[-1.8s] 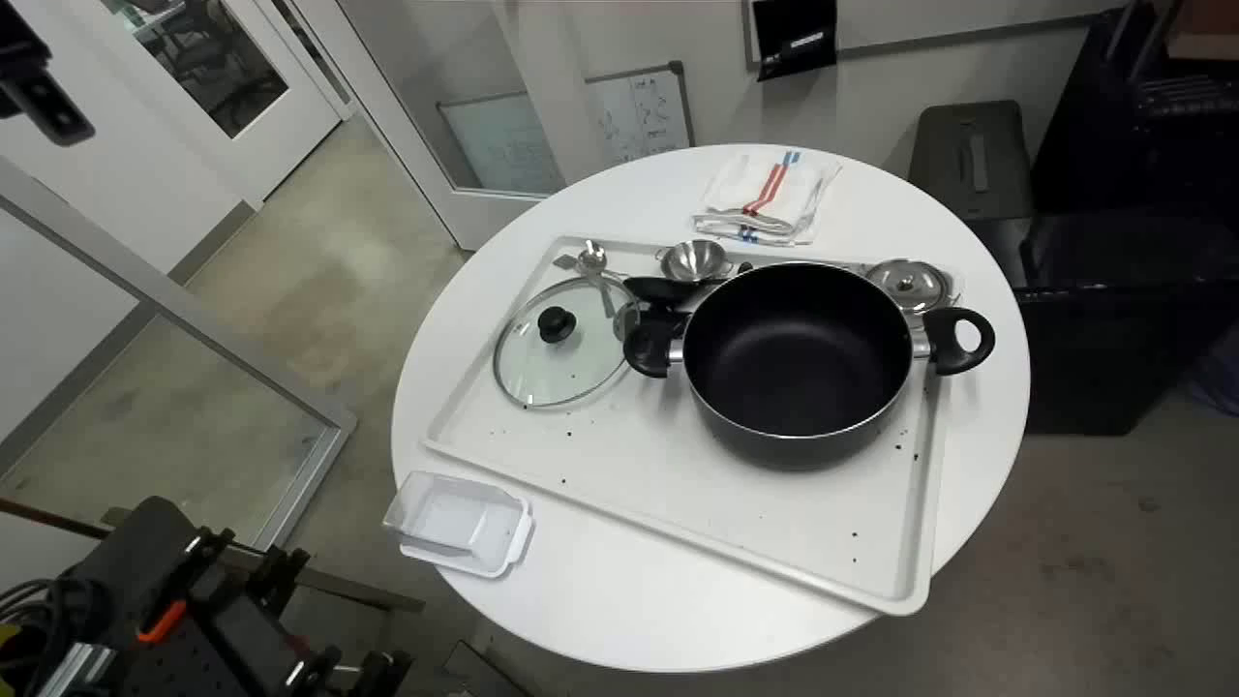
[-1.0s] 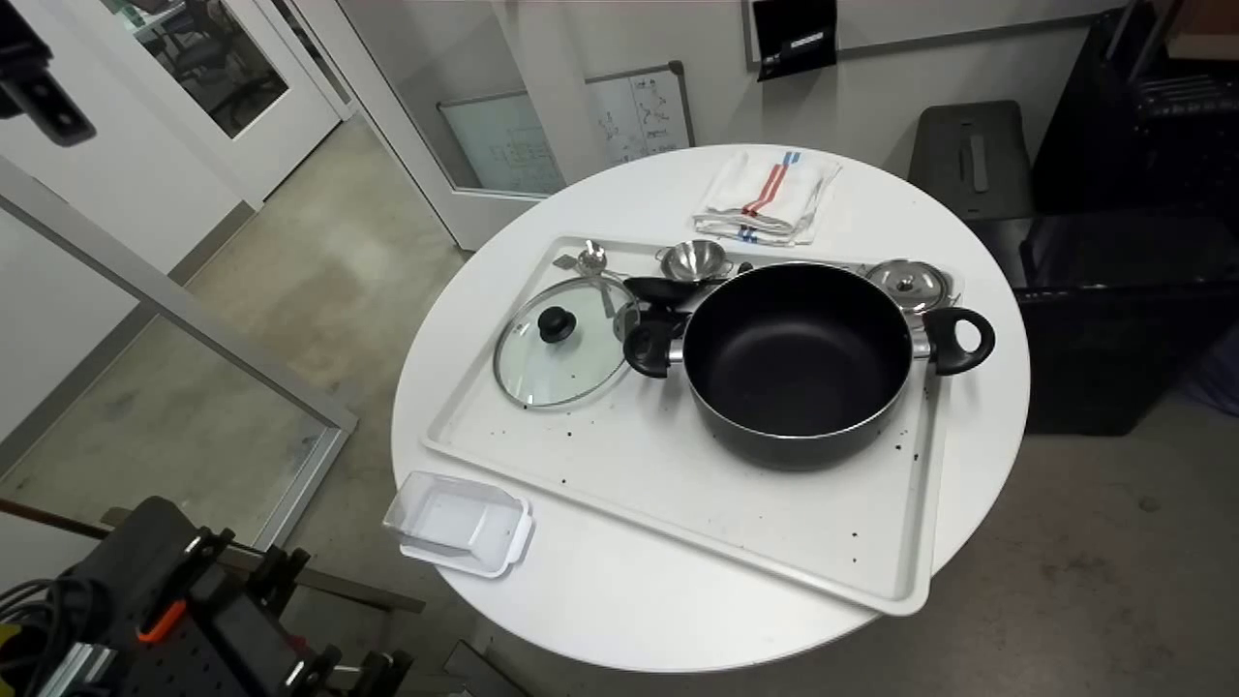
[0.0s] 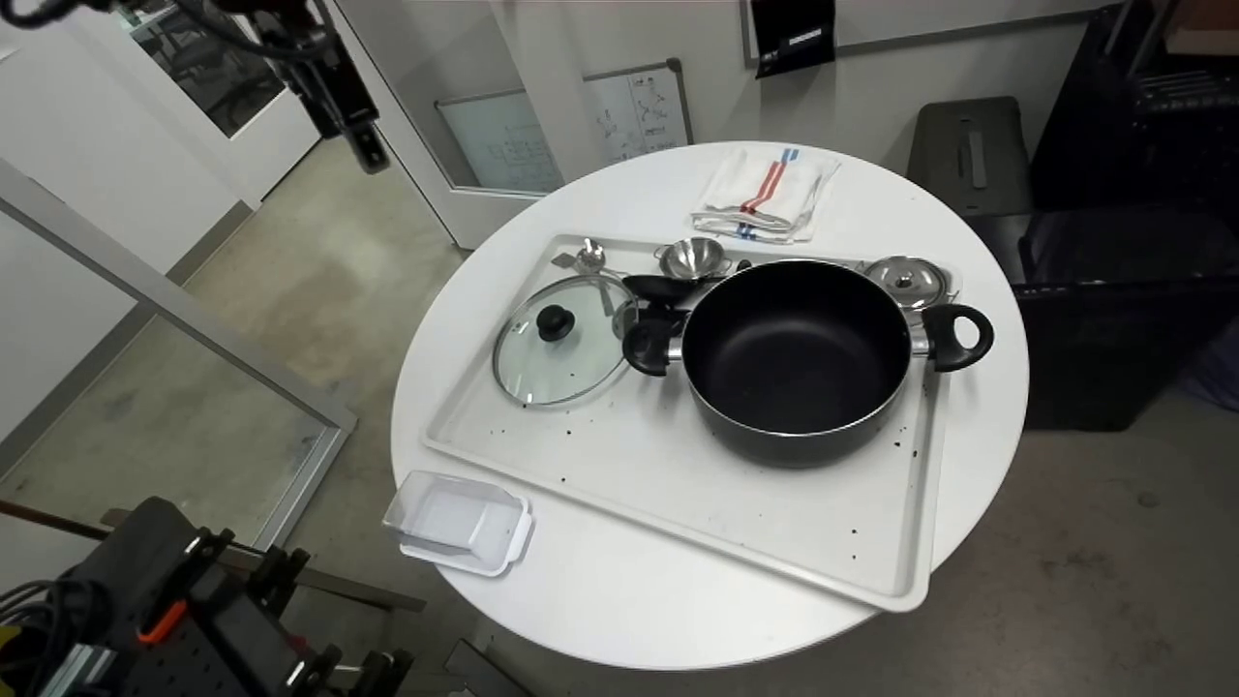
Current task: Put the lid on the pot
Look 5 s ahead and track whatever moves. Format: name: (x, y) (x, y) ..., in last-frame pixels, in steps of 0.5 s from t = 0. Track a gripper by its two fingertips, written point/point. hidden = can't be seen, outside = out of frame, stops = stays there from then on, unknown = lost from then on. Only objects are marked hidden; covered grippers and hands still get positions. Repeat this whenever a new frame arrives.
glass lid with black knob: (565, 341) (565, 341) (565, 341) (565, 341) (565, 341) (565, 341) (565, 340) (566, 337) (564, 329) (542, 287) (523, 248)
gripper: (376, 167)/(335, 137) (498, 206)/(461, 181) (563, 243)/(528, 225) (564, 269)/(529, 258) (560, 299)/(527, 291) (567, 321)/(533, 316) (564, 324)/(535, 321) (561, 325)/(542, 323) (559, 319)/(541, 318) (536, 268)/(517, 268) (512, 231)/(492, 232)

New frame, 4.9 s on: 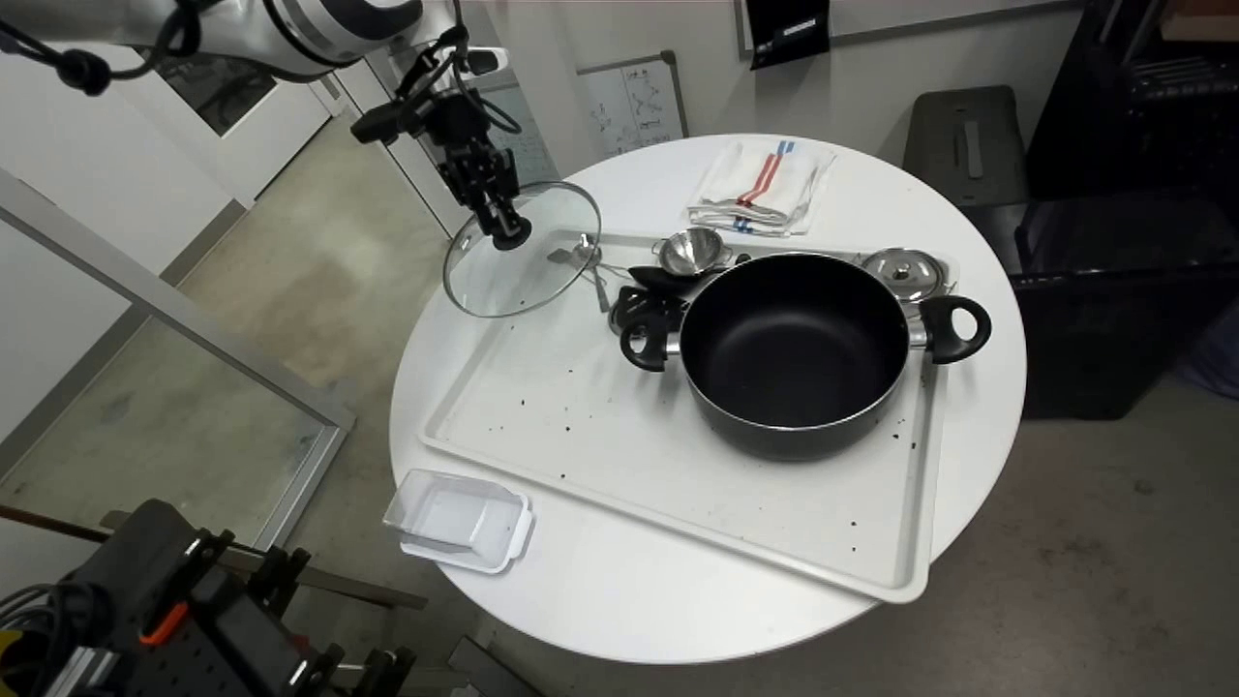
glass lid with black knob: (523, 250) (526, 235) (551, 230) (597, 244) (643, 261) (682, 278) (719, 292) (745, 307) (757, 312) (768, 318) (780, 327)
gripper: (514, 234)/(494, 234) (511, 217)/(491, 218) (539, 212)/(518, 207) (585, 229)/(565, 216) (627, 249)/(609, 232) (663, 269)/(644, 247) (703, 287)/(687, 260) (727, 302)/(715, 272) (737, 308)/(730, 278) (741, 310)/(738, 279) (745, 318)/(745, 288)

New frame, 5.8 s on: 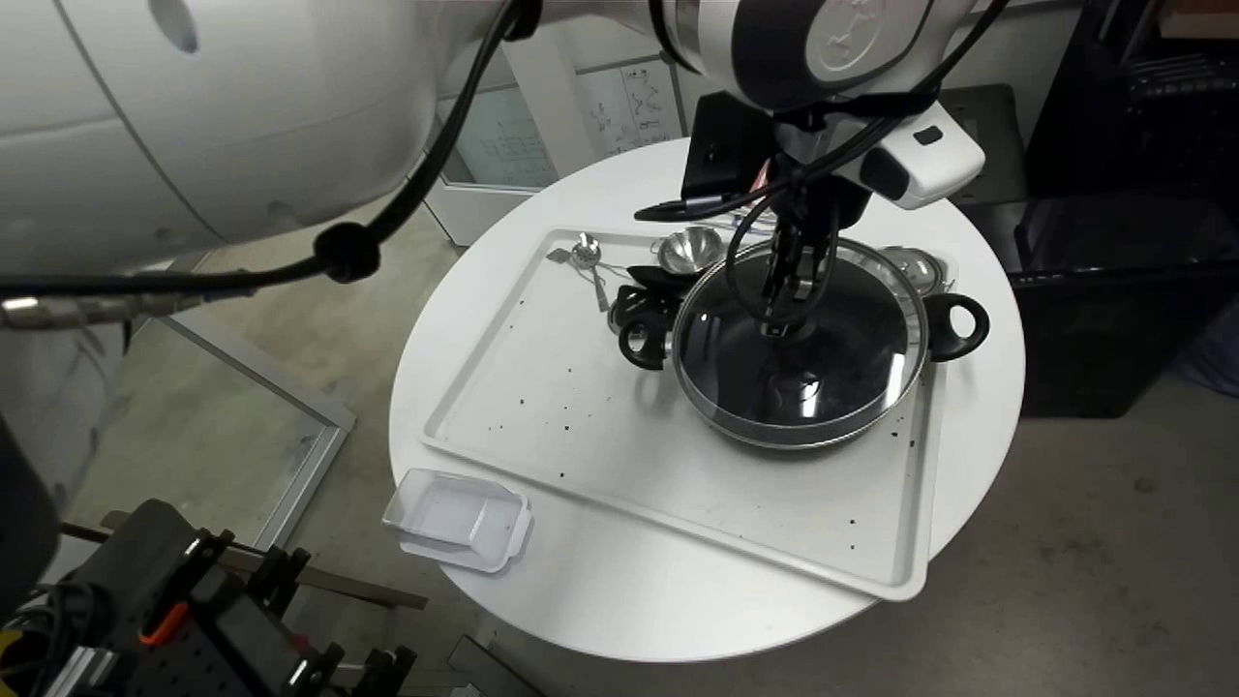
glass lid with black knob: (798, 341) (807, 325) (800, 319) (796, 321) (792, 322) (786, 325) (766, 334) (750, 347) (738, 356) stops
black pot with two handles: (796, 356) (796, 356) (796, 356) (796, 356) (796, 356) (791, 357) (770, 362) (754, 369) (740, 374) stops
gripper: (773, 338)/(773, 306) (779, 323)/(780, 291) (771, 318)/(772, 286) (766, 324)/(766, 293) (765, 324)/(765, 292) (762, 323)/(762, 292) (741, 333)/(743, 302) (729, 344)/(731, 313) (715, 353)/(717, 323) (715, 354)/(718, 322) (717, 357)/(723, 299)

